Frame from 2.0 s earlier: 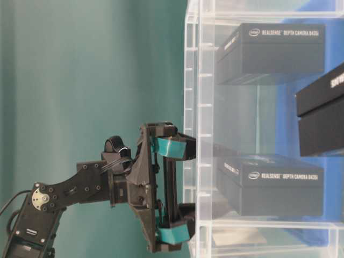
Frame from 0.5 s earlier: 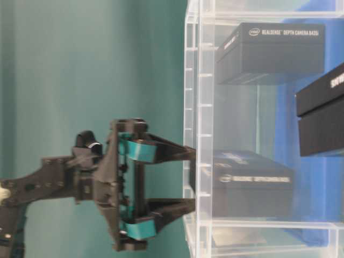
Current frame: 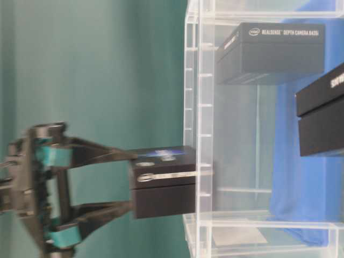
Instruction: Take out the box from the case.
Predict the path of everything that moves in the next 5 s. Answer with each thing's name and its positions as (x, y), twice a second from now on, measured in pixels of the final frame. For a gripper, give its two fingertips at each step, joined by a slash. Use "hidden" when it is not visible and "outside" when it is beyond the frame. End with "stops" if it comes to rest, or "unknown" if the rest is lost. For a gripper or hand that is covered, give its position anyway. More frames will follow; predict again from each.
black RealSense camera box: (171, 182) (112, 195) (112, 194) (113, 194) (113, 193) (110, 197) (99, 219) (93, 242) (138, 251) (199, 255) (261, 255)
robot's left gripper: (134, 197)/(130, 159) (85, 209)/(79, 169) (84, 210)/(78, 170) (84, 210)/(79, 170) (84, 210)/(79, 170) (82, 212)/(76, 171) (65, 236)/(58, 184) outside/(15, 227) outside/(3, 246) outside outside

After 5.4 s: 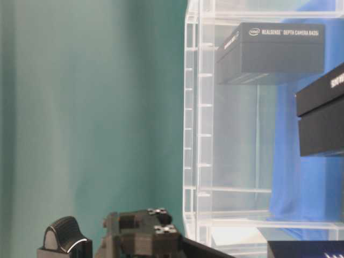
black RealSense camera box: (314, 256) (325, 252) (332, 249) stops
robot's left gripper: outside outside outside/(294, 248) outside/(285, 244) outside/(153, 243) outside/(123, 248) outside outside outside outside outside

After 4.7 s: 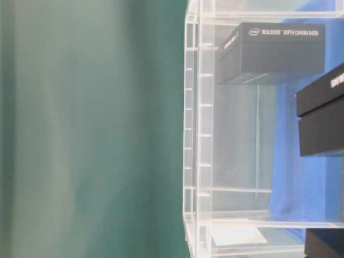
robot's right gripper: outside outside outside (159, 48)/outside (159, 85)/(168, 24) (159, 85)/(168, 24) (157, 90)/(168, 29) (157, 90)/(168, 29) (163, 90)/(173, 29) (197, 91)/(205, 32) (208, 95)/(218, 36)

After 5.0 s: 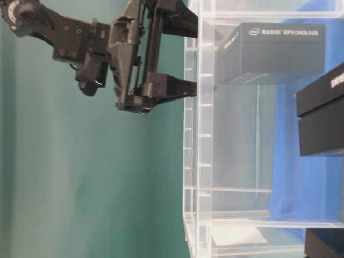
black RealSense camera box: (270, 54) (270, 54) (270, 54) (270, 54) (257, 52) (226, 47) (196, 42) (156, 44) (114, 48) (107, 48) (106, 47)
robot's right gripper: (208, 95)/(218, 36) (228, 92)/(235, 33) (238, 96)/(245, 36) (237, 88)/(243, 45) (236, 88)/(242, 46) (220, 83)/(226, 39) (164, 72)/(172, 29) (118, 72)/(127, 28) (83, 75)/(93, 32) stops

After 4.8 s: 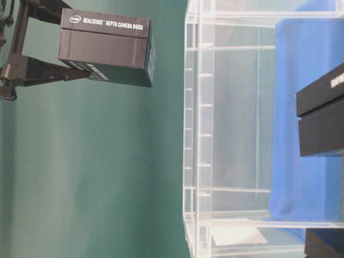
black RealSense camera box: (106, 47) (106, 47) (107, 47) (106, 47) (100, 38) (88, 21) (85, 6) hidden hidden hidden hidden
robot's right gripper: (81, 75)/(91, 31) (81, 75)/(91, 31) (81, 75)/(91, 31) (81, 75)/(91, 31) (73, 69)/(84, 17) (51, 46)/outside (42, 48)/outside outside outside outside outside

